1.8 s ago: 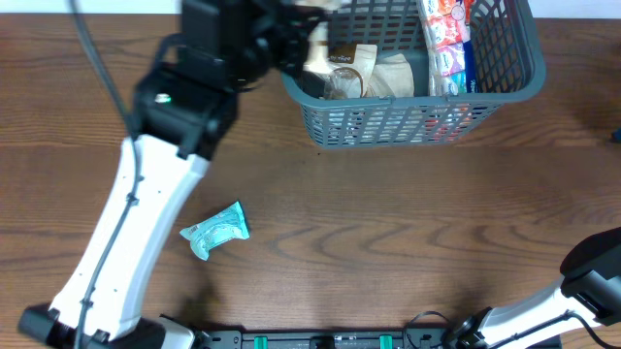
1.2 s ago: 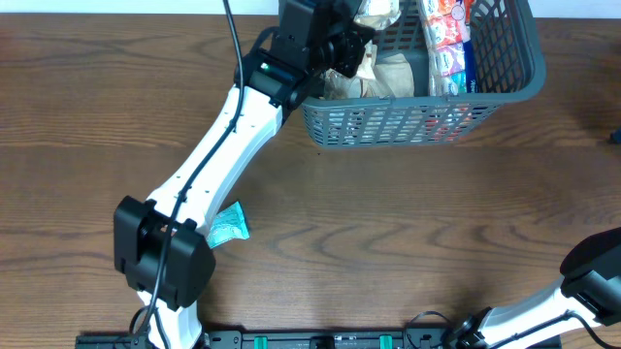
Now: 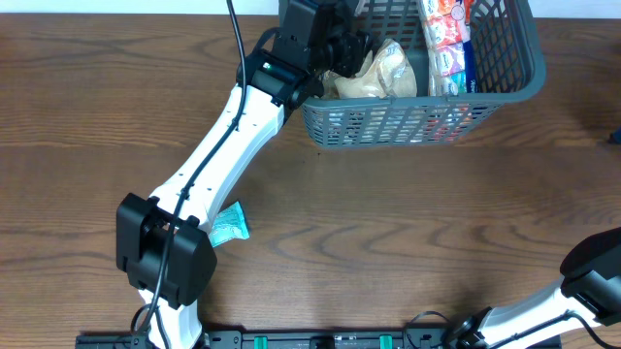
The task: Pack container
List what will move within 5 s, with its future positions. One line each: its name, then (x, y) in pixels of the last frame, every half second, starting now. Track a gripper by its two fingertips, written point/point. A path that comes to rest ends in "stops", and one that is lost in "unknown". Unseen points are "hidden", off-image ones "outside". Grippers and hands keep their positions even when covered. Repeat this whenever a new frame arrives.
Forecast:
robot's left gripper: (340, 24)/(367, 35) outside (214, 55)/(281, 75) (210, 132)/(269, 143) (206, 199)/(257, 189) (232, 223)/(241, 175) (232, 244)/(221, 201) (222, 249)/(209, 207) (217, 239)/(205, 197) (218, 240)/(205, 199) (222, 251)/(210, 210)

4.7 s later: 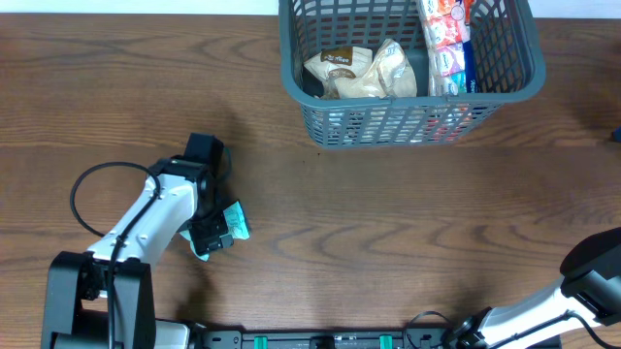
small teal packet: (216, 230) (217, 228) (217, 225) (260, 156) (302, 88) (344, 19) (363, 24) (366, 36) (357, 52) (349, 68) (346, 69)
robot's left gripper: (218, 247)/(206, 205) (222, 250)/(210, 209) (218, 230)/(218, 228) (230, 188)/(231, 186) (259, 47)/(260, 46) (342, 2)/(344, 1) (366, 6)/(368, 5) (363, 22)/(367, 21) (350, 28)/(373, 22) (344, 17)/(379, 11) outside
robot's right gripper: (619, 141)/outside (619, 141)/outside (619, 141)/outside (619, 141)/outside (619, 141)/outside (616, 141)/outside (616, 140)/outside (616, 140)/outside (616, 140)/outside (616, 140)/outside (599, 133)/outside

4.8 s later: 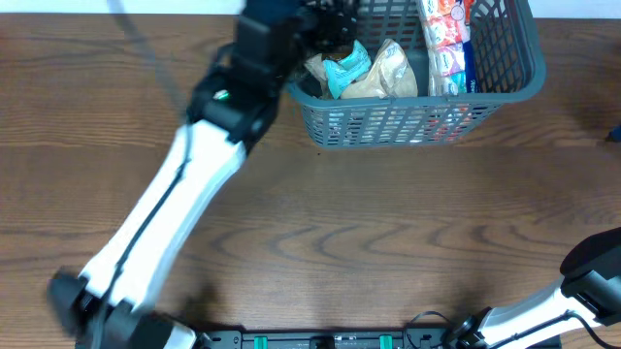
robot's left gripper: outside (183, 24)/(257, 18) (121, 59)/(202, 45) (122, 70)/(201, 58) stops
robot's right gripper: (615, 140)/outside (581, 129)/(618, 164) (592, 126)/outside (552, 161)/(616, 181) (528, 162)/(584, 173) (503, 200)/(568, 209) (518, 213)/(592, 232) (545, 208)/outside (549, 151)/outside (482, 150)/(555, 132) (448, 170)/(510, 153)

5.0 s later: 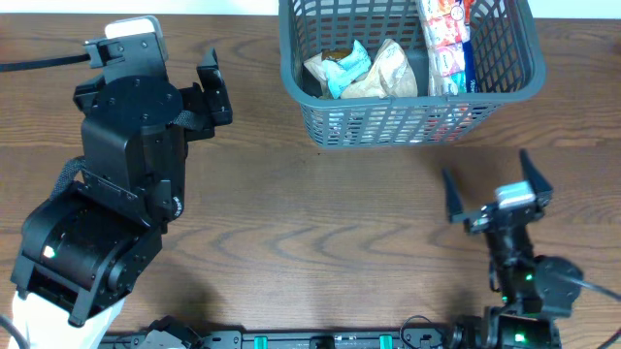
robot's left gripper: (121, 71)/(200, 58) (121, 71)/(200, 58) (121, 71)/(201, 58) (121, 71)/(201, 58) (121, 71)/(201, 58) (121, 71)/(201, 58) (121, 71)/(200, 58) (121, 71)/(201, 58) (121, 71)/(201, 58) (121, 90)/(199, 80) (67, 108)/(140, 89)
robot's right gripper: (448, 170)/(510, 153) (433, 180)/(493, 164) (437, 188)/(498, 174) (440, 188)/(503, 175) (428, 194)/(485, 180) (426, 200)/(479, 189) (431, 198)/(483, 191) stops

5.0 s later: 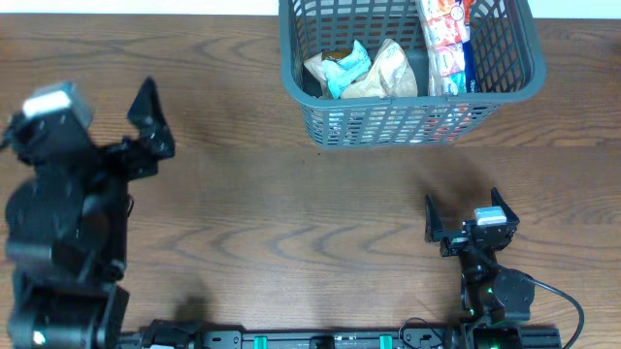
robot's left gripper: (67, 108)/(140, 89) (88, 174)/(148, 157) (103, 196)/(155, 181) (111, 198)/(161, 182) (125, 201)/(170, 185) (133, 206)/(177, 189) (135, 205)/(181, 191) (137, 203)/(187, 192) stops

